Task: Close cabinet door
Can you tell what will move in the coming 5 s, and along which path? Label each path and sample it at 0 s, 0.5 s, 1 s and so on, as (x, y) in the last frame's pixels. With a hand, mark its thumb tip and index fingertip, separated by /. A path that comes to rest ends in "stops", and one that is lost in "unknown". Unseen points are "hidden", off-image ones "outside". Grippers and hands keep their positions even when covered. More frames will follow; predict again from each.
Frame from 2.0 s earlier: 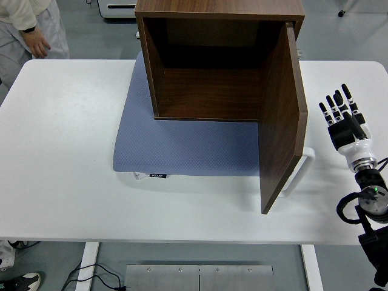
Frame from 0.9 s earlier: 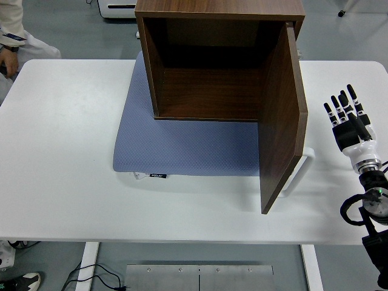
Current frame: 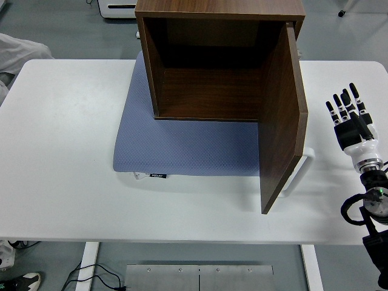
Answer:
wooden cabinet door with white handle: (282, 117) (282, 117) (282, 117) (282, 117) (282, 117) (282, 117) (282, 117) (282, 117) (282, 117) (277, 116) (262, 114)
right black and white robot hand: (343, 94)/(351, 84) (345, 92)/(354, 82) (362, 102)/(371, 88) (376, 122)/(384, 100) (372, 149)/(377, 121) (348, 178)/(351, 144) (307, 206)/(309, 168) (294, 212)/(294, 172) (292, 199)/(299, 161) (284, 183)/(293, 145) (266, 192)/(263, 149)

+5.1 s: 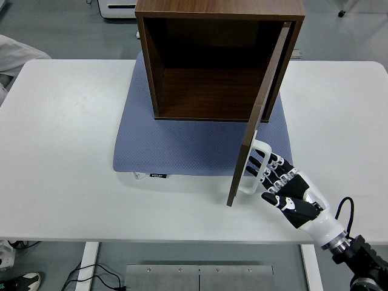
wooden cabinet door with white handle: (259, 114) (246, 108) (232, 98) (224, 90) (220, 83) (218, 77) (217, 73) (217, 72) (218, 69) stops
right black and white robot hand: (263, 195)/(257, 150) (248, 195)/(240, 147) (224, 186)/(217, 141) (213, 173)/(205, 132) (210, 157)/(202, 119) (206, 139)/(198, 102) (197, 130)/(189, 92) (194, 119)/(185, 81) (198, 100)/(193, 62) (206, 87)/(204, 54) (210, 91)/(211, 62)

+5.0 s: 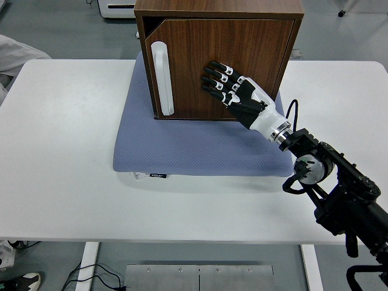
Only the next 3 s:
right black and white robot hand: (210, 92)/(210, 62) (211, 89)/(213, 63) (198, 116)/(190, 78) (247, 126)/(240, 87) (303, 125)/(302, 93) (330, 113)/(335, 92) (326, 106)/(333, 93)

